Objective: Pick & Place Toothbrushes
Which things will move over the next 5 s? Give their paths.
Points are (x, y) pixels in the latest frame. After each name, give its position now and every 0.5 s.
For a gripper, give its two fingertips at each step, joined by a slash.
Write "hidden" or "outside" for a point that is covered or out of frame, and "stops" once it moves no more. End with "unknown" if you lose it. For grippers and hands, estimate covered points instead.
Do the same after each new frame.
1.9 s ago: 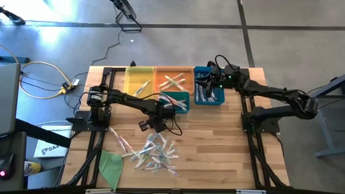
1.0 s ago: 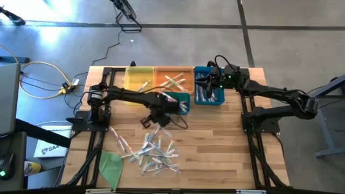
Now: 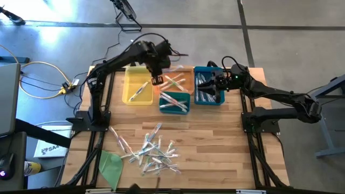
wrapped white toothbrush: (168, 70) (155, 71) (145, 72) (140, 84) (135, 85) (136, 80) (139, 81) (140, 83) stops
robot's left gripper: (159, 74)/(159, 74) (148, 74)/(148, 74) (140, 76)/(140, 77) (129, 88)/(129, 89) (129, 89)/(129, 89) (132, 84)/(132, 84) (135, 88)/(135, 88) (136, 88)/(136, 88) (135, 88)/(137, 89) (138, 84)/(141, 87) (140, 75)/(143, 77)

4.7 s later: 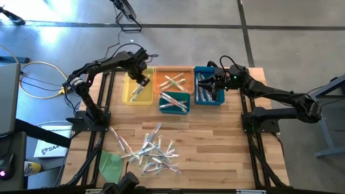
robot's left gripper: (138, 80)/(141, 83) (142, 72)/(144, 75) (144, 69)/(147, 71) (145, 69)/(148, 71) (146, 71)/(149, 74) (154, 75)/(156, 80) (158, 81)/(160, 87) (156, 95)/(158, 101) (156, 107)/(156, 113) (156, 111)/(155, 116) (154, 111)/(152, 117)

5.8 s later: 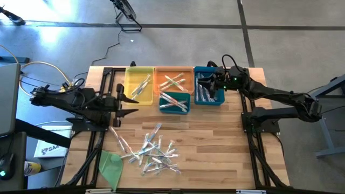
robot's left gripper: (139, 103)/(139, 110) (139, 102)/(139, 109) (142, 107)/(141, 113) (144, 103)/(144, 109) (153, 107)/(154, 113) (153, 112)/(154, 117) (152, 121)/(154, 125) (154, 126)/(157, 130) (153, 130)/(156, 134) (152, 134)/(155, 137) (151, 136)/(154, 139)
robot's right gripper: (197, 82)/(198, 80) (197, 82)/(198, 80) (197, 82)/(198, 80) (197, 82)/(198, 81) (197, 88)/(197, 86) stops

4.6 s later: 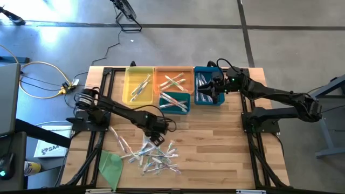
wrapped blue-grey toothbrush: (153, 135) (153, 135) (151, 136) (150, 137) (149, 138) (149, 138) (151, 138) (154, 132) (152, 111) (144, 88) (140, 82)
robot's left gripper: (152, 135)/(154, 138) (151, 136)/(154, 139) (151, 136)/(153, 138) (152, 136)/(152, 137) (152, 137)/(152, 137) (153, 137)/(153, 137) (156, 135)/(156, 136) (160, 130)/(160, 130) (155, 111)/(155, 111) (148, 86)/(148, 87) (140, 75)/(141, 76)

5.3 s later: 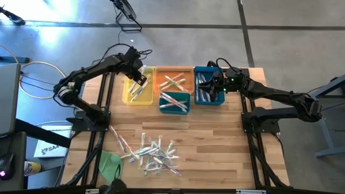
wrapped blue-grey toothbrush: (137, 79) (138, 83) (140, 84) stops
robot's left gripper: (140, 78)/(140, 78) (141, 83)/(141, 83) (140, 83)/(141, 83) (140, 82)/(142, 84) (140, 82)/(142, 84) (141, 81)/(143, 82) (142, 80)/(144, 81) (147, 77)/(149, 79) (152, 78)/(153, 81) (158, 88)/(158, 91) (162, 109)/(162, 112)

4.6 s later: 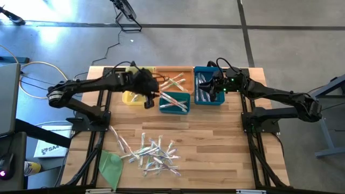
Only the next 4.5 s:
robot's left gripper: (159, 92)/(160, 96) (162, 110)/(162, 114) (164, 110)/(164, 114) (164, 110)/(164, 114) (166, 110)/(166, 113) (161, 121)/(161, 123) (151, 131)/(152, 132) (144, 134)/(144, 135) (138, 137)/(142, 139) (139, 136)/(145, 139)

